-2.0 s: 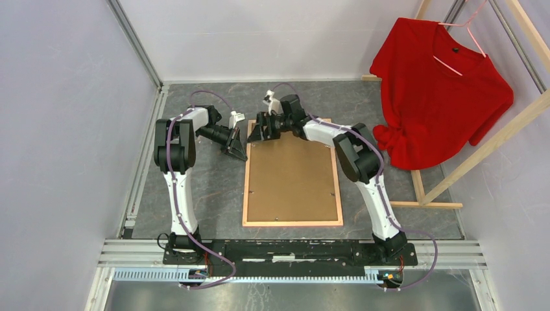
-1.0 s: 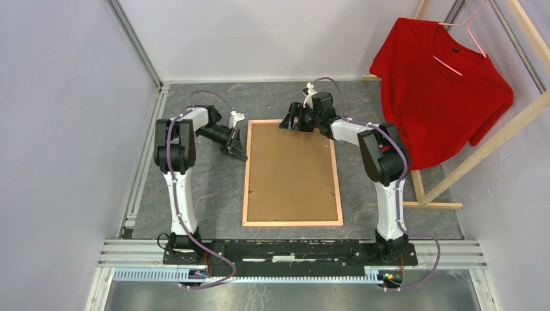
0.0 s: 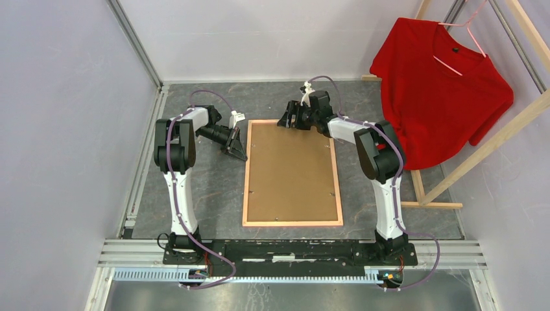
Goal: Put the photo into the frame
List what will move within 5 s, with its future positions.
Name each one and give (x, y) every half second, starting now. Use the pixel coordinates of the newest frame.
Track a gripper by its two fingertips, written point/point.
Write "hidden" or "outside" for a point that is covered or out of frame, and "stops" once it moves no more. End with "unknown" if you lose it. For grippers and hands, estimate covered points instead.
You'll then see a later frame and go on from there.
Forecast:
pink picture frame with photo: (291, 171) (291, 171) (291, 171) (291, 171) (286, 162) (279, 151) (271, 150) (271, 150) (271, 150) (271, 150) (267, 148)
robot's left gripper: (246, 159)/(247, 159) (246, 159)/(246, 159) (246, 159)/(246, 159) (245, 161)/(246, 161) (249, 162)/(249, 162) (239, 134)/(241, 134) (226, 142)/(234, 146) (217, 164)/(225, 175) (218, 165)/(227, 180) (215, 174)/(221, 195) (216, 168)/(217, 191)
robot's right gripper: (280, 123)/(293, 125) (280, 122)/(293, 123) (282, 120)/(297, 121) (316, 140)/(337, 141) (318, 173)/(337, 175) (299, 158)/(319, 159) (282, 171)/(300, 158) (259, 203)/(267, 187) (262, 204)/(267, 193) (265, 199)/(265, 198) (257, 193)/(257, 193)

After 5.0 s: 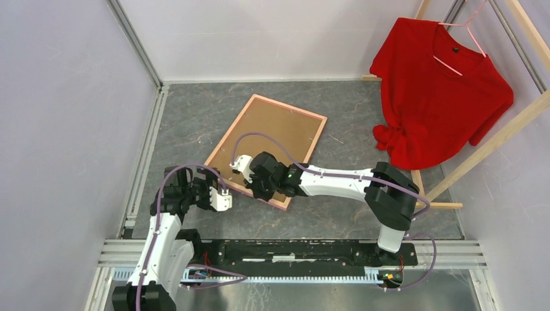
pink picture frame with photo: (267, 148) (265, 145) (264, 142) (262, 136) (261, 135) (258, 133) (255, 129) (248, 117) (253, 103) (249, 108) (251, 120)
robot's left gripper: (216, 169)/(217, 192) (221, 165)/(220, 182) (221, 159)/(221, 163) (217, 147)/(217, 152) (216, 147)/(216, 152) (214, 145)/(215, 150) (211, 141)/(211, 145) (191, 93)/(206, 116) (165, 51)/(196, 73) (165, 56)/(195, 71) (169, 70)/(195, 81)
robot's right gripper: (257, 193)/(257, 193) (254, 188)/(254, 188) (252, 173)/(261, 158) (301, 186)/(312, 161) (295, 179)/(303, 155) (285, 187)/(287, 165) (276, 166)/(278, 162) (268, 149)/(270, 143) (266, 114)/(270, 109) (276, 89)/(281, 86) (297, 106)/(301, 106)

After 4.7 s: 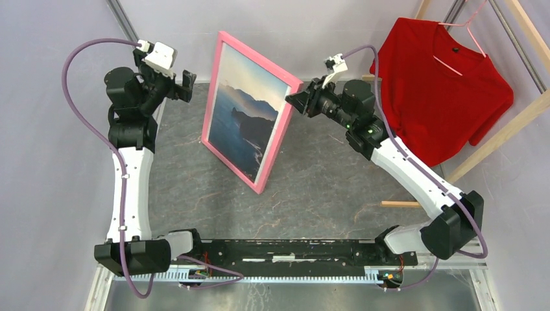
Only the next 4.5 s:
pink picture frame with photo: (247, 113) (253, 124) (260, 136) (269, 146) (276, 154) stops
robot's left gripper: (165, 61)/(194, 74) (174, 88)/(198, 97) (178, 109)/(200, 118) (185, 130)/(205, 137) (191, 137)/(210, 142) (199, 145)/(217, 147) (198, 148)/(218, 148) (204, 152)/(224, 154) (201, 146)/(222, 148) (200, 146)/(222, 148)
robot's right gripper: (287, 96)/(291, 95) (305, 116)/(308, 117) (316, 137)/(318, 139) (327, 149)/(330, 152) (335, 154)/(343, 158) (347, 142)/(368, 149) (381, 159)/(405, 166) (383, 152)/(408, 160) (376, 151)/(401, 155) (376, 151)/(401, 155)

